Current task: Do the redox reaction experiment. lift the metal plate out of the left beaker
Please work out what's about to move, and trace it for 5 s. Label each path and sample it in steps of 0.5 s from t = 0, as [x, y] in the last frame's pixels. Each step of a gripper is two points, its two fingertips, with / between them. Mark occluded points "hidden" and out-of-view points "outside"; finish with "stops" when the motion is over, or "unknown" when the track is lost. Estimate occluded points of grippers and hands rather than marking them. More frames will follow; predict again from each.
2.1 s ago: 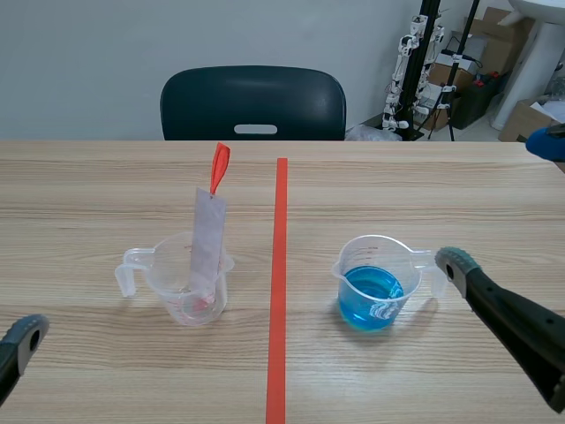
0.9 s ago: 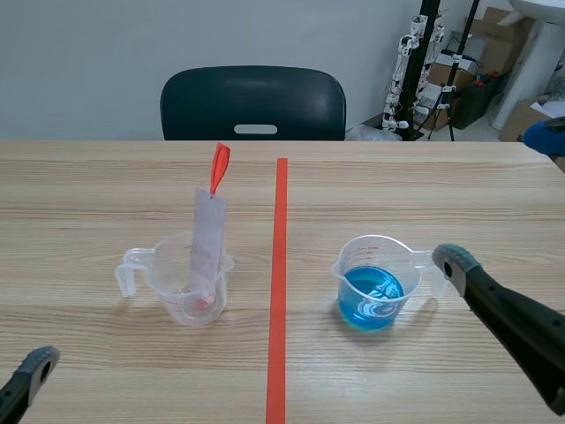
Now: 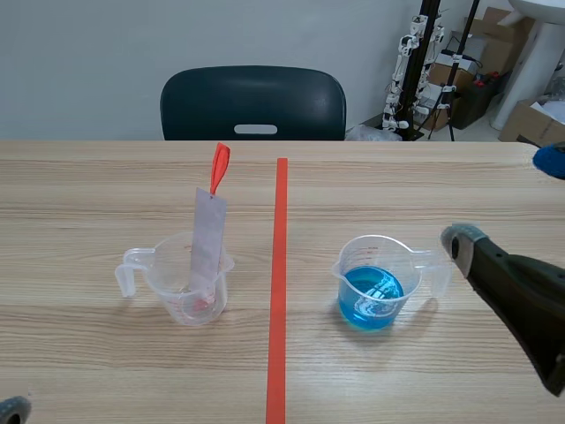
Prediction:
robot's left gripper: outside/[5, 400] outside outside [58, 384]/[130, 416] [54, 367]/[128, 402] [53, 367]/[127, 401] [32, 364]/[110, 389] stops
robot's right gripper: [471, 230]/[558, 161] [460, 214]/[538, 141] [441, 175]/[506, 109] [433, 165]/[491, 102] [396, 161]/[463, 118] [323, 192]/[387, 152] [275, 197]/[344, 164] [259, 180]/[324, 151] [251, 186]/[312, 164] [218, 209]/[277, 182] [195, 207]/[255, 179]

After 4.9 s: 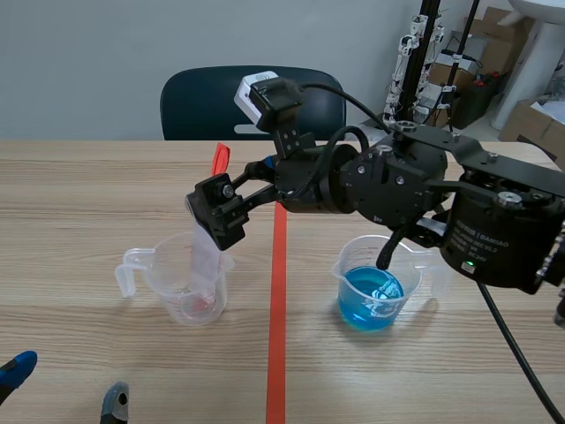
robot's right gripper: [199, 202]/[259, 175] [196, 202]/[242, 183] [205, 203]/[236, 191] [221, 197]/[221, 197] [207, 202]/[208, 201] [200, 207]/[201, 206] [187, 224]/[232, 185] [235, 212]/[287, 178] [248, 219]/[298, 181] [244, 206]/[297, 175] [206, 209]/[261, 177]

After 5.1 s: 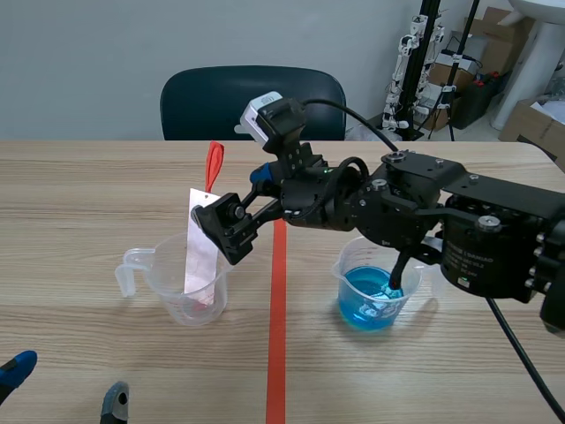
metal plate with red ribbon: [203, 243] [203, 243] [203, 243] [198, 244] [185, 246] [176, 256] [160, 232] [140, 169] [127, 133] stops
robot's right gripper: [204, 212]/[258, 179] [188, 216]/[237, 186] [196, 212]/[224, 195] [206, 206]/[207, 205] [185, 212]/[186, 211] [165, 239]/[166, 239] [157, 203]/[157, 203] [134, 121]/[135, 120] [120, 67]/[121, 67] [119, 72]/[119, 72] [119, 72]/[119, 72]

